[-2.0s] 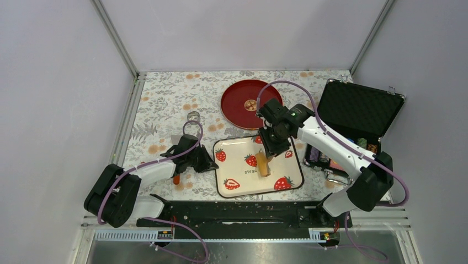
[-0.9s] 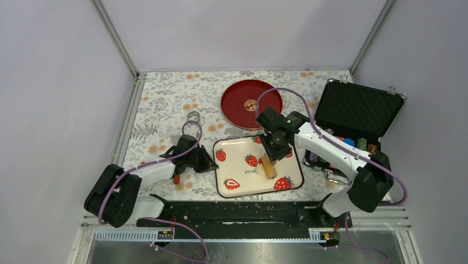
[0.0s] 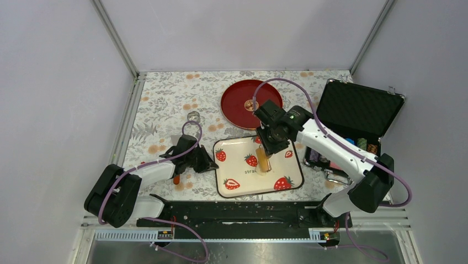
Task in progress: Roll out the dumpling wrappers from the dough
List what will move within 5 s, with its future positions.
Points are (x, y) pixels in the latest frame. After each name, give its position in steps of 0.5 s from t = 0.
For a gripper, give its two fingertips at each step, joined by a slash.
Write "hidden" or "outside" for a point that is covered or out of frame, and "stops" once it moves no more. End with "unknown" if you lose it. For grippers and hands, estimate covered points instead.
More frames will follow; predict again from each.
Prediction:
wooden dough roller: (263, 159) (265, 164) (265, 165) (267, 167) (264, 166) (264, 166) (264, 167) (262, 168) stops
robot's right gripper: (267, 154)/(274, 152) (267, 159)/(273, 156) (267, 161)/(273, 158) (268, 163)/(274, 160) (266, 161)/(272, 158) (266, 162)/(272, 159) (265, 164)/(271, 160) (263, 165)/(269, 162) (263, 166)/(269, 163) (262, 167)/(267, 163) (259, 167)/(265, 163)

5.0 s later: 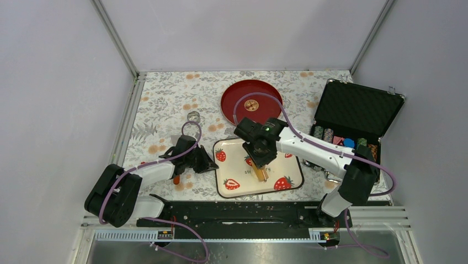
wooden dough roller: (260, 170) (259, 171) (258, 171) (257, 171) (256, 172) (255, 172) (254, 172) (253, 173) (252, 173) (246, 174) (238, 175)
pale dough piece: (258, 172) (257, 172) (257, 173) (255, 174) (255, 174) (254, 174) (253, 174) (252, 174) stops
robot's right gripper: (259, 167)/(265, 163) (258, 168)/(264, 165) (258, 170)/(263, 166) (257, 171)/(263, 167) (256, 171)/(262, 168) (256, 171)/(262, 168) (255, 171)/(261, 168) (254, 172)/(260, 168) (252, 172)/(258, 168) (250, 172)/(256, 169) (231, 178)/(236, 176)

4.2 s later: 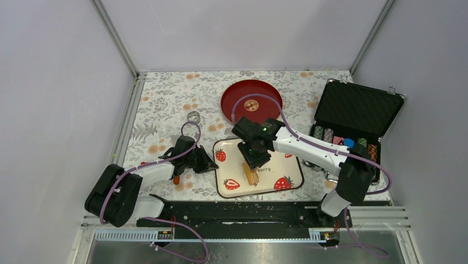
wooden dough roller: (251, 174) (242, 175) (234, 176) (229, 176) (241, 170) (249, 168) (249, 171) (246, 172) stops
robot's right gripper: (252, 172)/(258, 169) (246, 173)/(252, 170) (230, 177)/(236, 175) (235, 172)/(241, 170) (251, 160)/(257, 158) (256, 165)/(262, 162) (256, 167)/(261, 163) (251, 169)/(256, 166) (252, 171)/(257, 167) stops

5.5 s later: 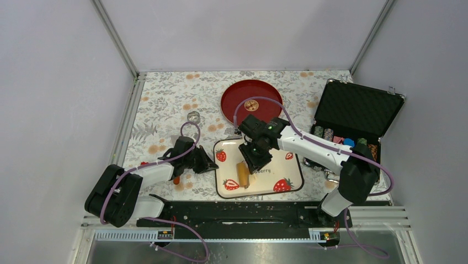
wooden dough roller: (244, 174) (243, 174) (242, 174) (241, 174) (239, 175) (241, 173) (246, 160) (247, 165) stops
robot's right gripper: (252, 174)/(258, 171) (252, 174)/(257, 171) (251, 174)/(256, 171) (250, 174)/(255, 171) (247, 173)/(252, 170) (247, 168)/(253, 165) (251, 156)/(257, 152) (251, 162)/(257, 158) (252, 164)/(257, 159) (255, 164)/(260, 160) (258, 164)/(263, 161)

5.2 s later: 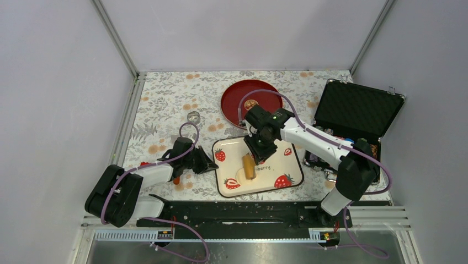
wooden dough roller: (249, 166) (250, 166) (251, 166) (252, 166) (252, 166) (253, 166) (257, 166) (262, 159) (259, 151) (238, 169) (233, 174)
strawberry-print tray: (257, 165) (257, 165) (257, 165) (257, 165) (255, 166) (251, 166) (249, 165) stops
robot's left gripper: (216, 167)/(217, 166) (216, 167)/(217, 166) (216, 167)/(217, 166) (216, 167)/(217, 166) (212, 171)/(213, 170) (209, 172)/(209, 171) stops
robot's right gripper: (259, 164)/(264, 161) (261, 164)/(266, 161) (263, 164)/(268, 162) (265, 164)/(271, 162) (265, 164)/(271, 162) (266, 164)/(272, 162) (267, 163)/(273, 161) (279, 162)/(285, 160) (264, 145)/(270, 142) (240, 165)/(246, 161) (237, 170)/(242, 166)

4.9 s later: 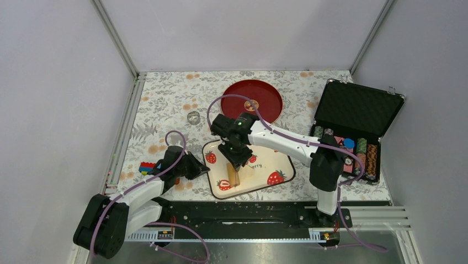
wooden dough roller: (233, 174) (232, 176) (230, 177) (217, 179) (226, 158) (240, 165) (240, 172) (236, 170) (235, 169) (234, 170) (232, 168)
robot's right gripper: (237, 170)/(242, 166) (236, 173)/(240, 169) (233, 175)/(238, 170) (218, 177)/(224, 174) (231, 156)/(237, 154) (248, 163)/(255, 164) (246, 169)/(252, 171) (241, 172)/(248, 174) (241, 179)/(247, 182) (240, 180)/(246, 183) (237, 179)/(243, 182)

